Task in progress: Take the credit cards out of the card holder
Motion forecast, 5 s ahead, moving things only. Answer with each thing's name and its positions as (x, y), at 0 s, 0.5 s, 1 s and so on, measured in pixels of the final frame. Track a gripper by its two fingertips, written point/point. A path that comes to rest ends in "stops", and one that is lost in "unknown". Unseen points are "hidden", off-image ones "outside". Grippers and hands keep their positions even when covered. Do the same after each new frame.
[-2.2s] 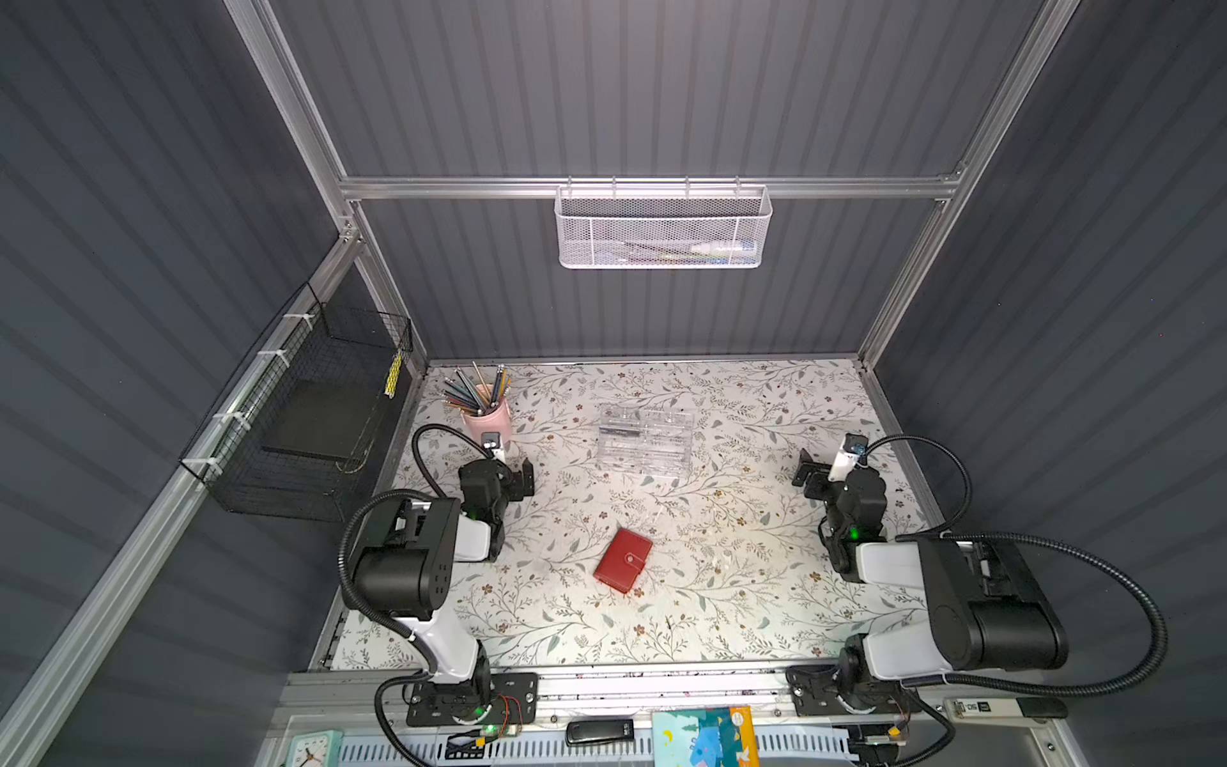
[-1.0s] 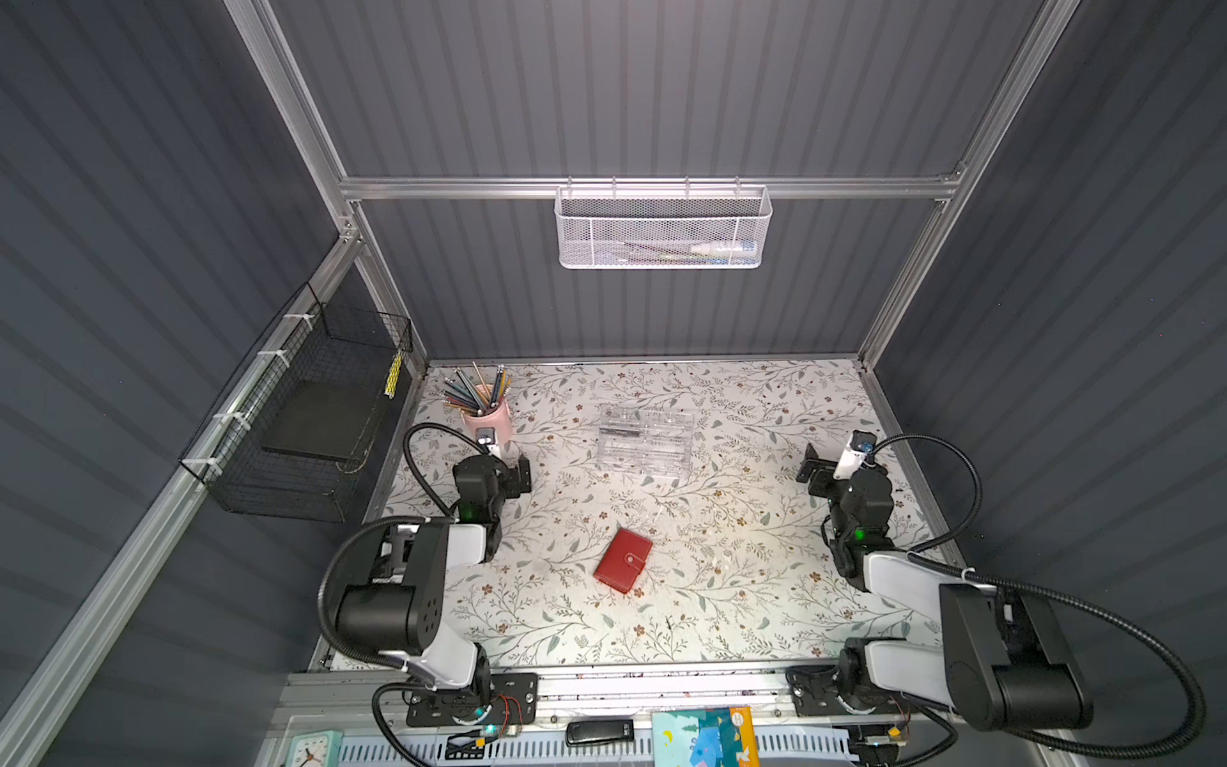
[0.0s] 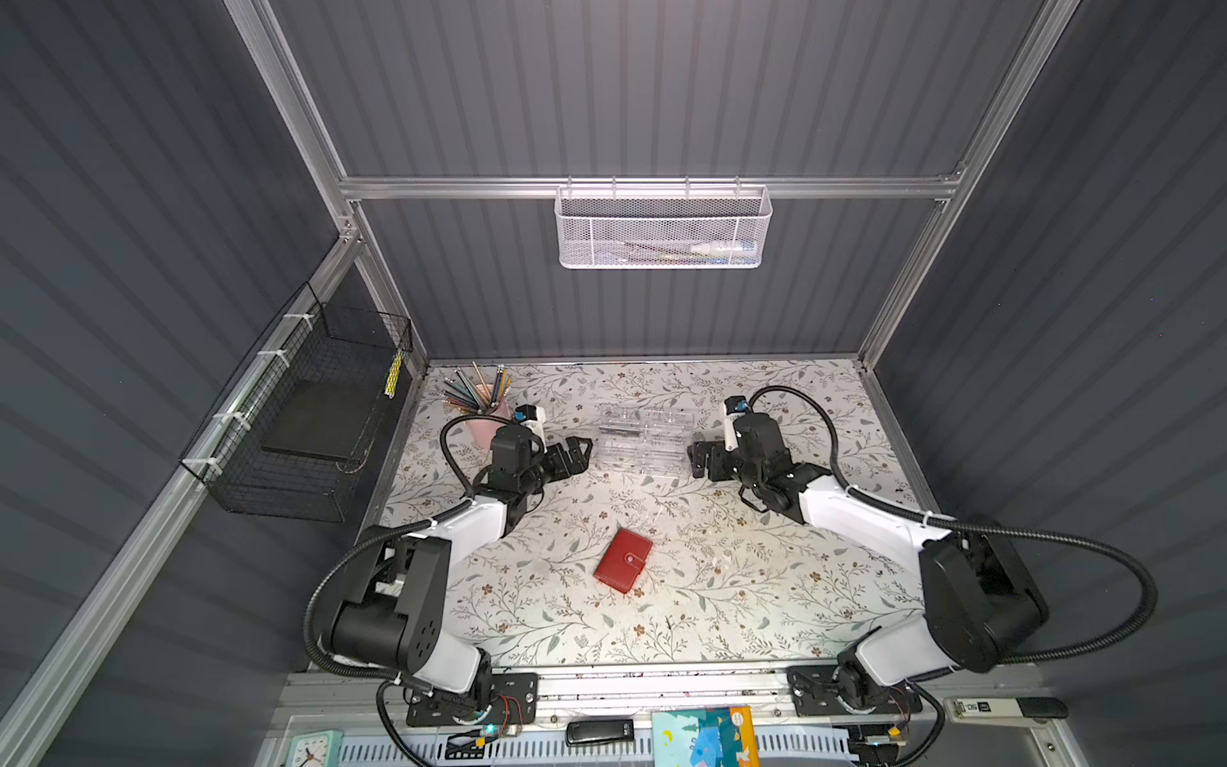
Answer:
robot's left gripper: (556, 452)/(591, 442) (574, 444)/(604, 432) (581, 439)/(608, 428) (591, 439)/(616, 429) (593, 448)/(619, 438) (585, 442)/(617, 432) (594, 464)/(629, 454) (618, 454)/(652, 442) (619, 438)/(655, 426) (617, 440)/(654, 431) (586, 429)/(630, 428)
robot's right gripper: (690, 449)/(733, 446) (671, 440)/(710, 439) (677, 441)/(701, 439) (682, 441)/(696, 440) (687, 449)/(696, 448) (686, 456)/(711, 454) (681, 460)/(725, 453) (699, 466)/(745, 459) (699, 468)/(744, 460) (695, 474)/(739, 466) (683, 464)/(724, 460)

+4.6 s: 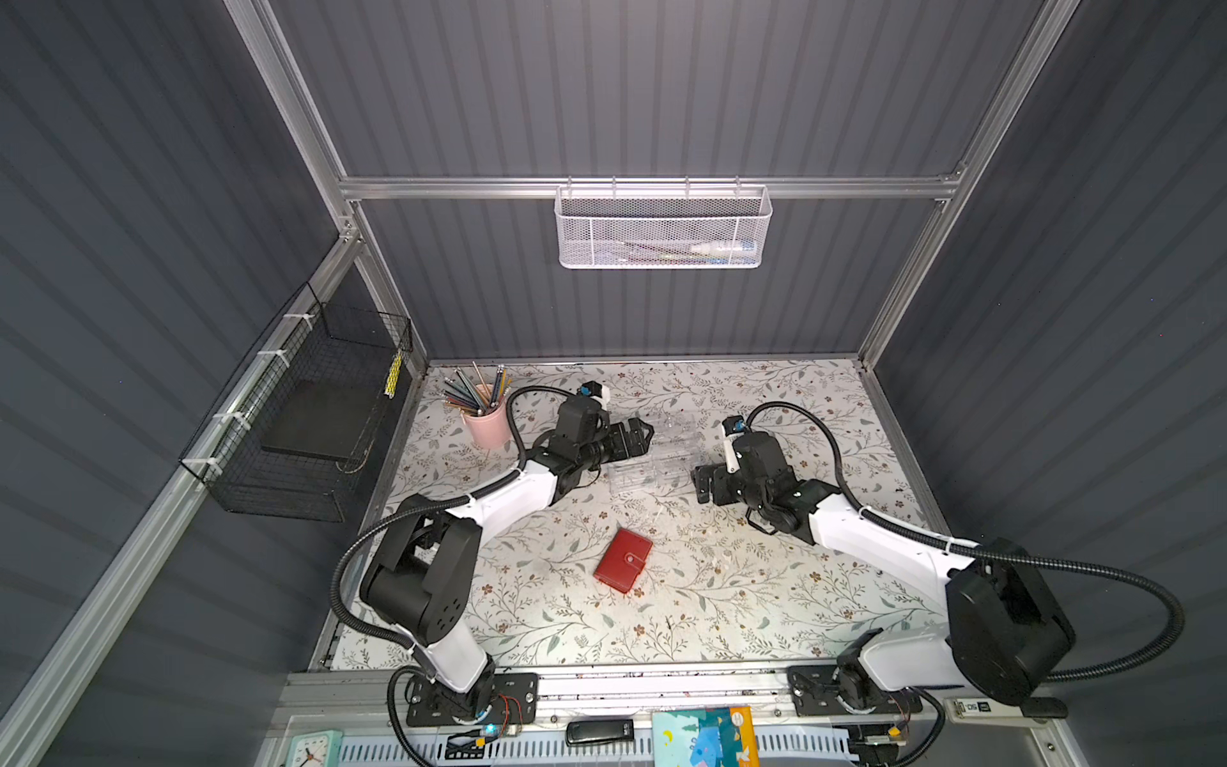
robot's left gripper: (616, 439)/(653, 430) (572, 435)/(618, 435) (563, 461)/(608, 458) (578, 464)/(616, 454) (593, 452)/(626, 440) (605, 442)/(638, 431) (577, 462)/(616, 450) (579, 530)/(611, 512) (586, 545)/(614, 525) stops
robot's right gripper: (694, 474)/(737, 466) (680, 463)/(720, 460) (668, 462)/(707, 460) (658, 454)/(694, 456) (656, 461)/(692, 464) (668, 461)/(705, 463) (661, 502)/(700, 499) (637, 536)/(667, 533) (634, 541)/(653, 540) stops

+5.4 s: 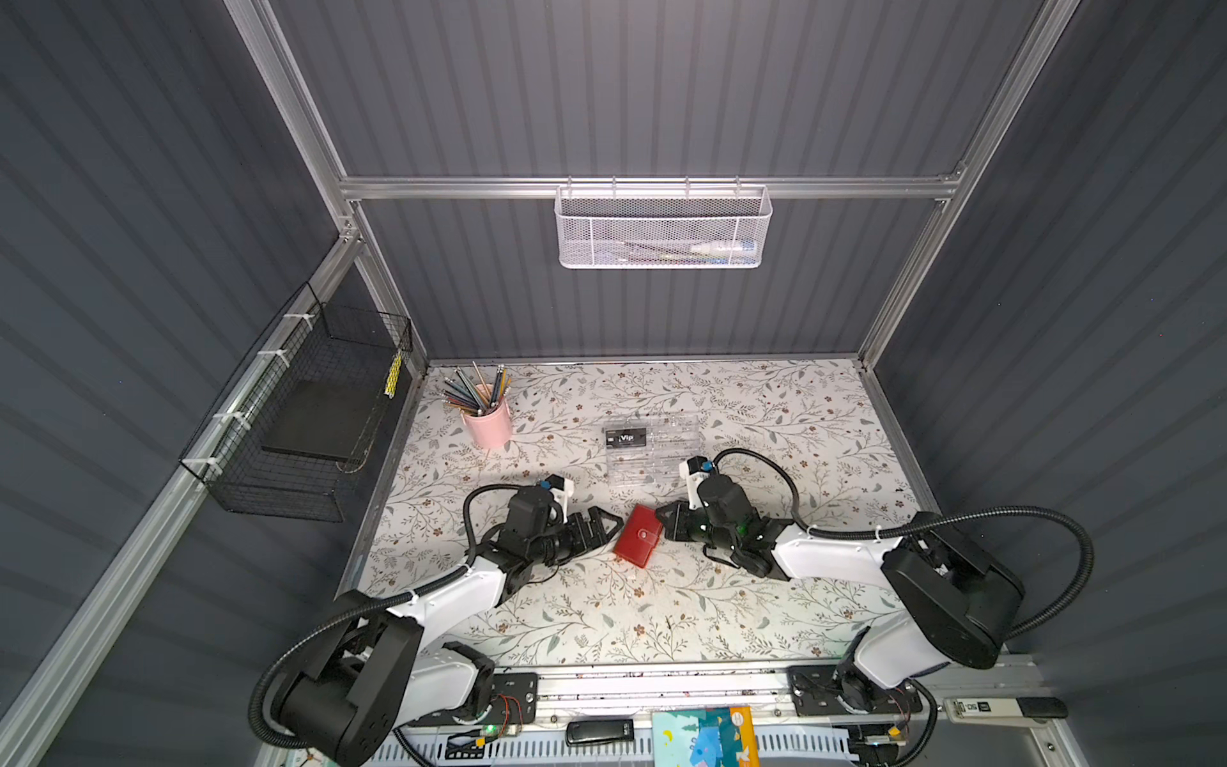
red card holder: (638, 535) (650, 521) (653, 514) (656, 504) (659, 493) (659, 487) (659, 489) (658, 491) (644, 481) stops
robot's left gripper: (592, 539)/(623, 523) (617, 519)/(642, 507) (636, 509)/(654, 502) (643, 504)/(656, 500) (648, 505)/(660, 502) (654, 503)/(664, 501) (659, 503)/(667, 503) (656, 508)/(661, 509) (639, 500)/(647, 500) stops
robot's right gripper: (657, 512)/(658, 512) (661, 497)/(662, 497) (662, 491)/(663, 491) (662, 478)/(663, 478) (667, 464)/(668, 465) (668, 463)/(669, 463) (675, 461)/(676, 461) (674, 464)/(680, 465) (673, 478)/(689, 479) (652, 482)/(668, 483) (642, 491)/(657, 492)

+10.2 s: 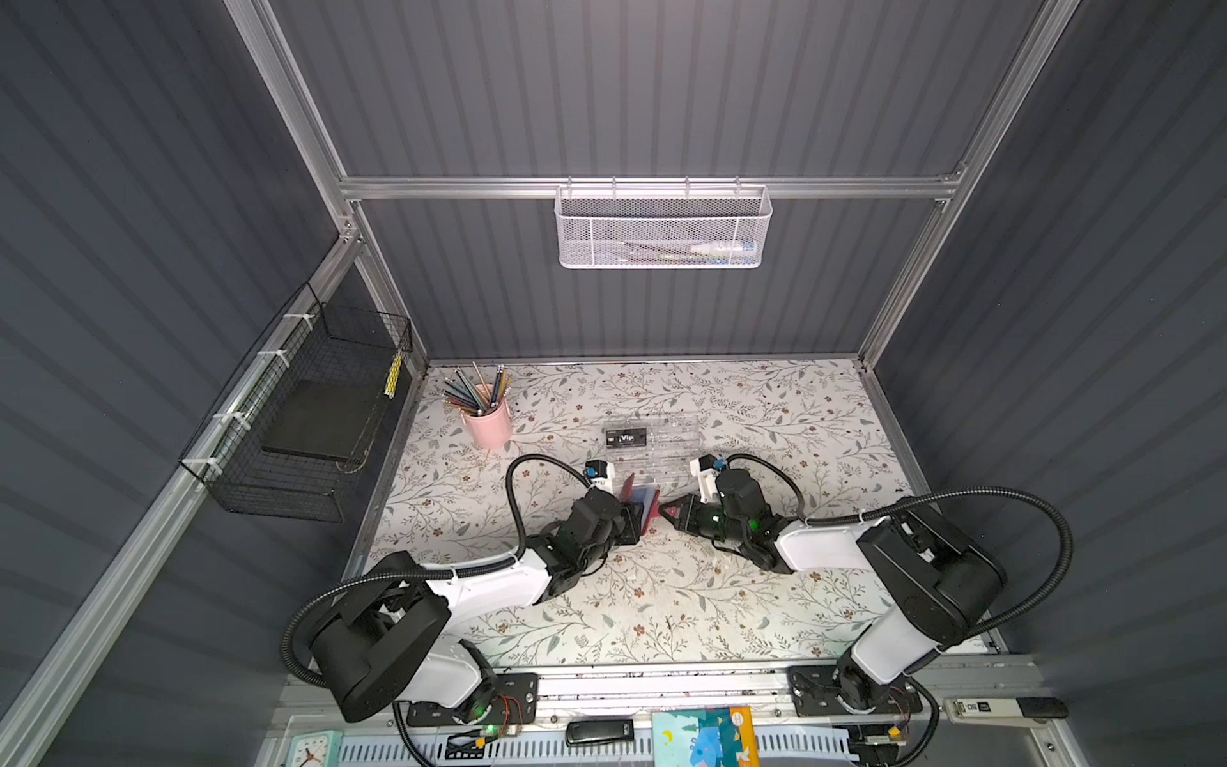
red card holder: (640, 506) (651, 516) (666, 522) (671, 522) (671, 522) (670, 522) (668, 522) (665, 522) stops
robot's left gripper: (625, 507)/(642, 506) (616, 506)/(638, 504) (609, 510)/(644, 508) (606, 512)/(650, 510) (599, 501)/(642, 499) (584, 510)/(625, 504) (579, 510)/(620, 503) (572, 516)/(611, 509) (582, 521)/(620, 513) (604, 504)/(640, 496) (632, 500)/(666, 489)
robot's right gripper: (660, 509)/(661, 509) (674, 525)/(675, 525) (700, 523)/(705, 523) (685, 508)/(716, 509) (656, 499)/(694, 502) (648, 505)/(686, 509) (628, 499)/(664, 503) (608, 499)/(641, 507) (613, 494)/(645, 504) (640, 494)/(673, 504) (669, 508)/(706, 516)

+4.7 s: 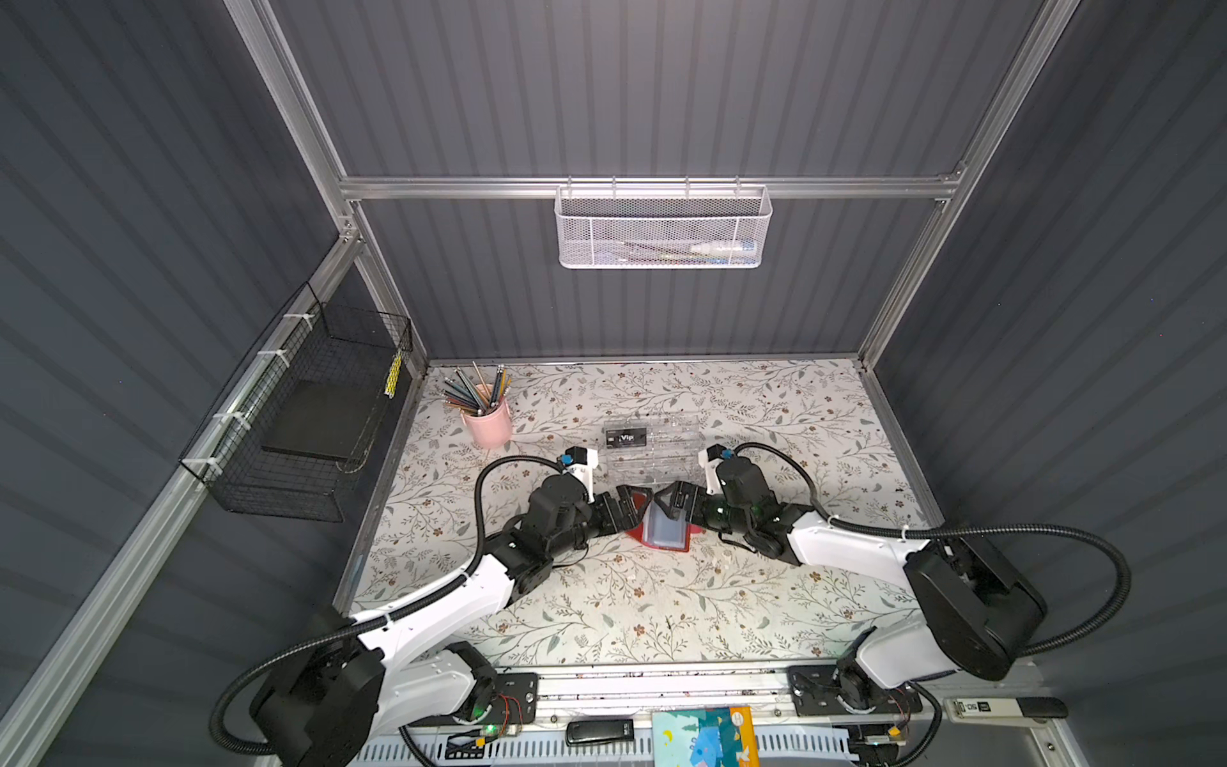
robot's left gripper: (617, 502)/(651, 493) (638, 503)/(671, 492) (636, 516)/(669, 504) (630, 527)/(663, 515) (631, 527)/(663, 515) (626, 527)/(658, 515) (619, 531)/(652, 518) (604, 512)/(637, 498) (612, 518)/(640, 498) (621, 518)/(644, 496) (622, 517)/(642, 495)
robot's right gripper: (655, 497)/(689, 507) (677, 512)/(716, 518) (684, 514)/(727, 517) (686, 516)/(730, 516) (681, 517)/(725, 516) (678, 519)/(722, 517) (673, 507)/(716, 507) (656, 507)/(693, 509) (649, 518)/(676, 522) (640, 524)/(662, 527) (636, 524)/(655, 528)

